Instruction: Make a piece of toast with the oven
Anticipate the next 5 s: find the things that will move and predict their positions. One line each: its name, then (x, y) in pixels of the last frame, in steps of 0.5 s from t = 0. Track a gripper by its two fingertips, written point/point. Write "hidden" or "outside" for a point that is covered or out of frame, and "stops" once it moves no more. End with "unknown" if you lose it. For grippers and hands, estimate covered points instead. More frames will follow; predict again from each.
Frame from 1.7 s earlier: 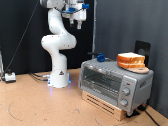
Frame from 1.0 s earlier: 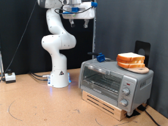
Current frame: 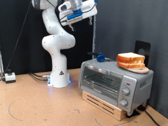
glass oven door with handle: (101, 82) (101, 82) (101, 82) (101, 82) (101, 82) (101, 82) (100, 83) (99, 83) (98, 84) stops
gripper: (75, 30)/(89, 25) (77, 34)/(89, 27) (77, 41)/(87, 33) (78, 48)/(89, 40) (79, 51)/(88, 42) (81, 62)/(90, 54) (82, 72)/(91, 65) (81, 74)/(91, 67) (76, 77)/(88, 71) (74, 83)/(86, 77) (74, 86)/(86, 80)

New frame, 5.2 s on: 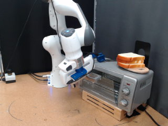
glass oven door with handle: (97, 85) (96, 86) (94, 89) (92, 93) (89, 99) (88, 105) stops
gripper: (75, 86)/(87, 79) (74, 84)/(86, 77) (68, 90)/(81, 84) (64, 94)/(78, 88) (58, 104)/(73, 99) (60, 114)/(75, 109) (58, 110)/(72, 103) (63, 100)/(74, 90) (59, 89)/(69, 77) (59, 82)/(68, 70) (74, 68)/(75, 55)

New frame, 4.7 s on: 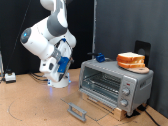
gripper: (67, 76)/(73, 63) (76, 65)/(76, 53) (81, 58)/(78, 47) (85, 45)/(79, 37) (87, 33)/(80, 28) (87, 31)/(80, 26) (95, 31)/(86, 27) (99, 43)/(92, 39) (101, 46)/(94, 43) (99, 50)/(93, 47) (100, 55)/(93, 51)

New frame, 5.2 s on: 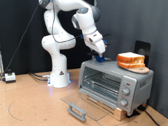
spatula with blue grip block: (101, 57) (101, 57) (101, 57) (101, 57) (101, 55) (101, 53) (97, 53) (87, 53) (82, 54) (85, 57) (93, 58)
gripper: (100, 56)/(94, 52) (102, 59)/(96, 55) (104, 60)/(97, 56) (103, 60)/(99, 57) (103, 59)/(100, 57) (103, 53)/(100, 51) (97, 55)/(95, 53) (86, 55)/(85, 53) (80, 55)/(79, 53) (83, 60)/(82, 58) (92, 61)/(91, 58)

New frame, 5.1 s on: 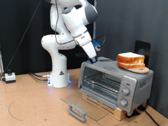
spatula with blue grip block: (94, 59) (102, 58) (105, 58) (109, 57) (113, 56) (116, 55) (118, 56) (119, 56) (119, 56) (115, 53) (107, 53)
slice of bread: (131, 57) (131, 56) (132, 56) (133, 56) (133, 56) (133, 55) (133, 55) (134, 55) (134, 53) (130, 50) (123, 49)
gripper: (94, 61)/(93, 59) (102, 60)/(99, 57) (103, 58)/(101, 56) (107, 60)/(104, 58) (113, 57)/(110, 56) (115, 57)/(112, 55) (118, 57)/(115, 56) (119, 58)/(116, 57) (118, 58)/(115, 56) (114, 54)/(111, 52) (107, 55)/(104, 53)

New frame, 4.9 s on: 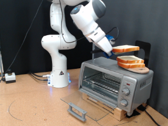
spatula with blue grip block: (110, 53) (95, 53) (87, 53) (78, 57) (69, 65) (65, 74) (64, 81) (66, 80) (71, 80) (77, 80) (85, 81)
slice of bread: (125, 49) (111, 49) (103, 49) (94, 53) (85, 61) (81, 70) (80, 77) (82, 76) (86, 77) (91, 78) (98, 79)
gripper: (110, 55)/(107, 53) (95, 55)/(92, 53) (85, 54)/(83, 52) (77, 57)/(75, 55) (68, 68)/(67, 65) (64, 76)/(62, 73) (63, 83)/(62, 80) (67, 82)/(64, 79) (72, 82)/(68, 80) (78, 82)/(74, 80) (86, 83)/(81, 81)

